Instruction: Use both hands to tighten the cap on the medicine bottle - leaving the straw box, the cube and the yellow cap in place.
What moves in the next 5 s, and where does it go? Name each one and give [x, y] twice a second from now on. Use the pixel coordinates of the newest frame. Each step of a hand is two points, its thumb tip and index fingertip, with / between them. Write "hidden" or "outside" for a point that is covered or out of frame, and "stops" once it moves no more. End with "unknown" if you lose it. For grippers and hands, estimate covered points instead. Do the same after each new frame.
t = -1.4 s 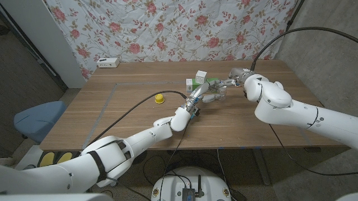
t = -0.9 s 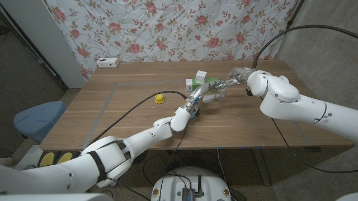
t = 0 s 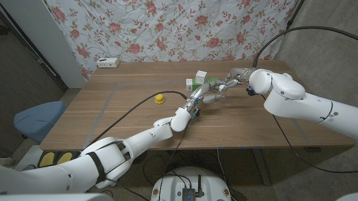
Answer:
right robot hand: [222, 90]/[223, 84] [222, 91]/[223, 85] [222, 91]/[222, 85] [222, 92]/[222, 85] [221, 92]/[223, 85] [219, 90]/[223, 85] [218, 89]/[223, 87] [218, 88]/[224, 88] stops

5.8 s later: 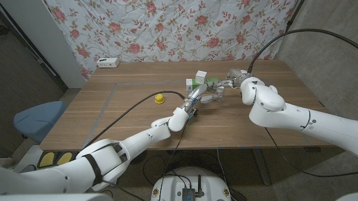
clear medicine bottle with white cap: [219, 94] [217, 93] [215, 94] [214, 94] [211, 95] [208, 95] [205, 96] [203, 98] [201, 100] [200, 102] [199, 103]
left robot hand: [219, 97]/[219, 88] [216, 97]/[217, 88] [215, 97]/[215, 88] [214, 97]/[214, 88] [212, 97]/[211, 89] [209, 98]/[208, 89] [206, 100]/[206, 90] [204, 102]/[204, 91] [202, 104]/[202, 94] [201, 105]/[200, 95] [200, 106]/[199, 97]
right robot hand: [214, 85]/[222, 87] [216, 82]/[222, 82] [215, 79]/[222, 79] [217, 73]/[223, 73] [221, 68]/[226, 68] [228, 65]/[231, 64] [232, 64]/[234, 63] [235, 65]/[238, 62] [235, 64]/[240, 62] [235, 65]/[241, 62] [235, 66]/[242, 64]

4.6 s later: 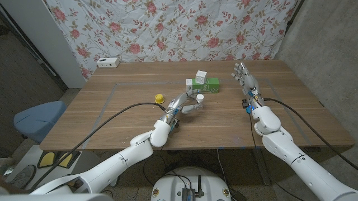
right robot hand: [235, 65]/[241, 63] [235, 66]/[242, 65] [237, 69]/[243, 67] [237, 72]/[244, 70] [237, 74]/[244, 72] [236, 75]/[243, 73] [236, 77]/[243, 74] stops

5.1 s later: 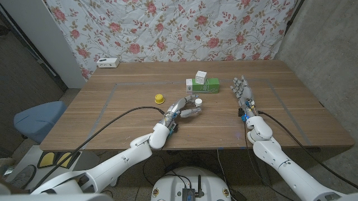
left robot hand: [200, 110]/[199, 100] [199, 111]/[198, 99] [199, 112]/[197, 98] [198, 111]/[197, 96] [197, 109]/[196, 94] [195, 108]/[196, 92] [194, 106]/[194, 89] [193, 98]/[190, 84] [190, 91]/[185, 79] [182, 85]/[179, 75] [176, 80]/[173, 72]

